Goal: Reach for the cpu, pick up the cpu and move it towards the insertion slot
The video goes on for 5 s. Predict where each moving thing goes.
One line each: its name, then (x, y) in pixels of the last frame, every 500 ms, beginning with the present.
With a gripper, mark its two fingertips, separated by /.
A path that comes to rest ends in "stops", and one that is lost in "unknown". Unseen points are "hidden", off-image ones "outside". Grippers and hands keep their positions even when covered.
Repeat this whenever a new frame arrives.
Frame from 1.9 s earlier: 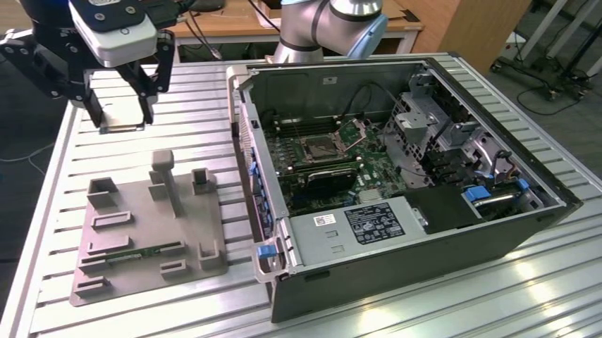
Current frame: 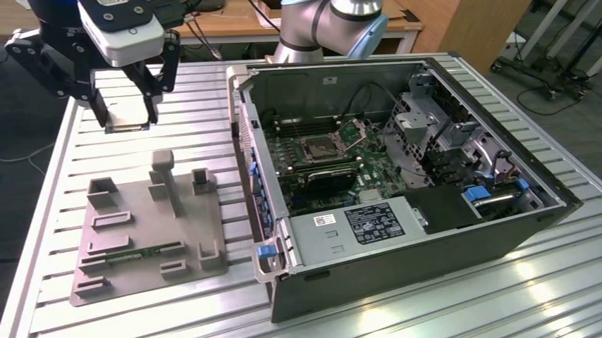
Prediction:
square silver CPU chip: (126, 116) (127, 116) (129, 116) (130, 116) (131, 116) (133, 116) (134, 116) (135, 116) stops
black two-finger gripper: (103, 123)/(153, 120) (105, 123)/(155, 120) (106, 123)/(156, 120) (107, 123)/(157, 119) (109, 123)/(158, 119) (110, 123)/(159, 119) (111, 123)/(160, 119) (112, 123)/(161, 119) stops

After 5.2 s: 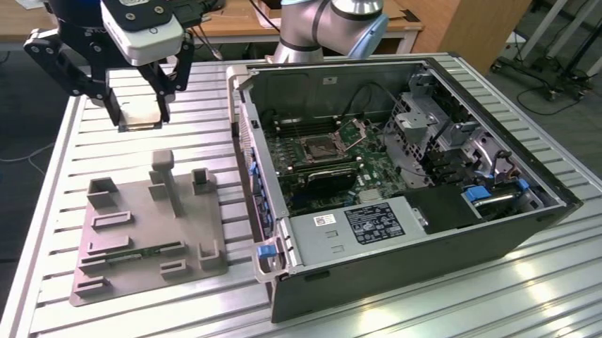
square silver CPU chip: (139, 115) (141, 115) (142, 115) (144, 115) (145, 115) (146, 115) (147, 115) stops
black two-finger gripper: (117, 122)/(166, 118) (119, 122)/(167, 118) (120, 122)/(169, 118) (121, 122)/(170, 118) (122, 122)/(170, 118) (124, 122)/(172, 118) (125, 121)/(173, 118) stops

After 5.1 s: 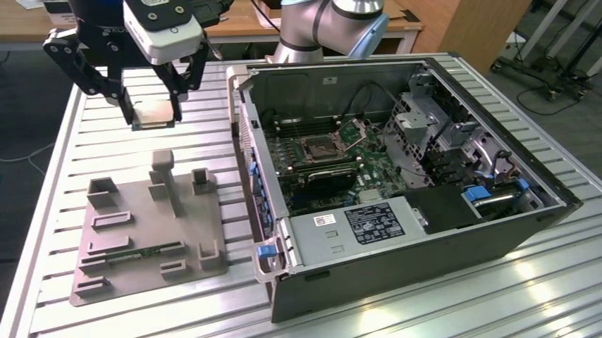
square silver CPU chip: (152, 115) (154, 114) (155, 114) (156, 114) (158, 114) (159, 114) (160, 114) (161, 114) stops
black two-finger gripper: (130, 121)/(178, 117) (131, 121)/(179, 117) (132, 121)/(180, 117) (134, 120)/(181, 117) (135, 120)/(182, 117) (136, 120)/(183, 117) (137, 120)/(184, 117) (139, 120)/(186, 116) stops

